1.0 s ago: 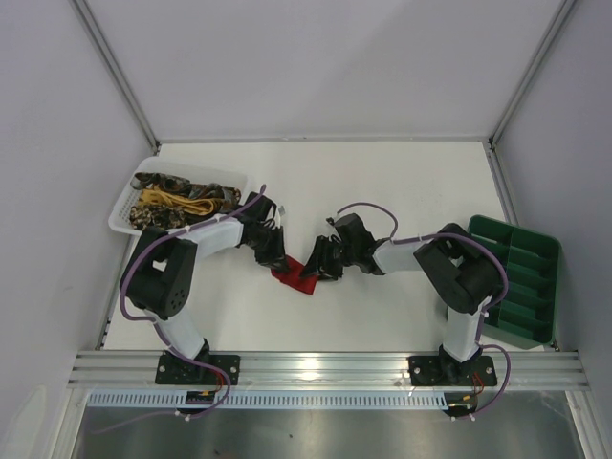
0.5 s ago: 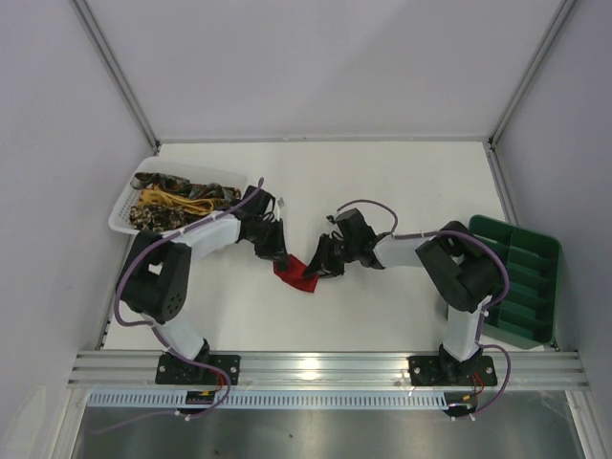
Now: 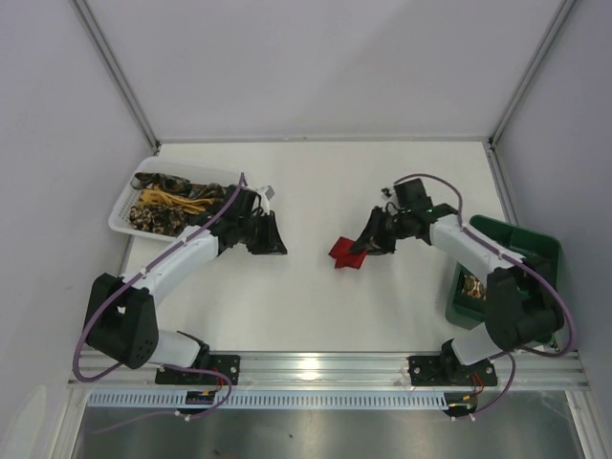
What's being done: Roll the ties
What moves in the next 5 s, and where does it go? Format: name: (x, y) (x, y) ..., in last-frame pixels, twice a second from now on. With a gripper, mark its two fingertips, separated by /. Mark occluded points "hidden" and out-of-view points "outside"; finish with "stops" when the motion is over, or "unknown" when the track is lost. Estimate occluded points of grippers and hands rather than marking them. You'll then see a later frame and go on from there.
red rolled tie: (348, 253) (437, 195) (483, 204) (485, 227) (487, 238) (489, 249) (487, 249) (483, 248) (487, 247) stops
robot's left gripper: (284, 252)/(286, 251) (303, 268)/(305, 268) (305, 281)/(307, 281) (309, 277)/(311, 277) (307, 276)/(309, 276) (306, 276)/(308, 276) (306, 276)/(307, 276) (304, 276)/(305, 276) (301, 274)/(303, 274) stops
robot's right gripper: (352, 251)/(354, 252) (442, 190)/(443, 192) (497, 198)/(497, 201) (487, 233)/(488, 235) (495, 246)/(495, 249) (491, 252)/(491, 255) (489, 250)/(488, 253) (486, 253)/(486, 255) (490, 251)/(489, 261) (492, 247)/(492, 263) (499, 232)/(503, 258)

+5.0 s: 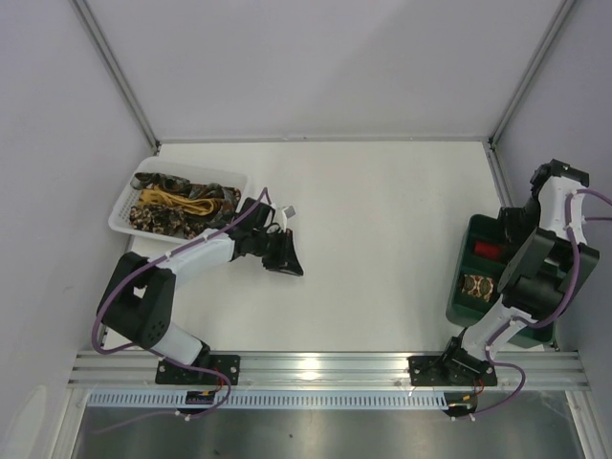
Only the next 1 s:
robot's left gripper: (300, 273)/(302, 273) (289, 270)/(305, 268) (282, 278)/(302, 272)
robot's right gripper: (498, 234)/(501, 260) (413, 196)/(445, 214) (389, 256)/(422, 266)

